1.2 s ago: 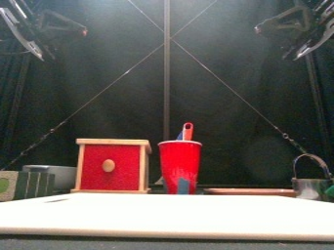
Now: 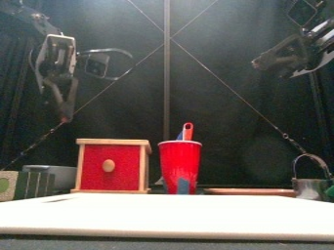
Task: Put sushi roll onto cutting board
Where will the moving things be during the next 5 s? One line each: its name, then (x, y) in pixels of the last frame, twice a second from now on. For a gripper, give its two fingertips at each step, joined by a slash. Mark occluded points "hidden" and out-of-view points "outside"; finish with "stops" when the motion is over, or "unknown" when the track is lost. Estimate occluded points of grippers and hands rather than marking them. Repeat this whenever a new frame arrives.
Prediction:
toy sushi roll: (23, 185) (23, 185) (23, 185) (22, 185) (22, 179) (45, 151) (113, 138) (173, 164) (172, 179) (172, 185) (172, 185)
left gripper: (63, 121)/(65, 121) (29, 147)/(42, 146) (13, 163)/(45, 159) (9, 181)/(42, 179) (15, 182)/(35, 180) (38, 153)/(59, 151) (102, 143)/(129, 137) (156, 170)/(192, 161) (155, 177)/(205, 168) (151, 139)/(195, 129) (146, 103)/(170, 93)
right gripper: (255, 66)/(253, 63) (253, 76)/(251, 72) (253, 79)/(251, 75) (253, 80)/(251, 76) (254, 81)/(252, 78) (254, 81)/(252, 78) (254, 81)/(252, 77) (255, 82)/(253, 78) (257, 87)/(255, 83) (259, 90)/(257, 86) (258, 89)/(256, 86)

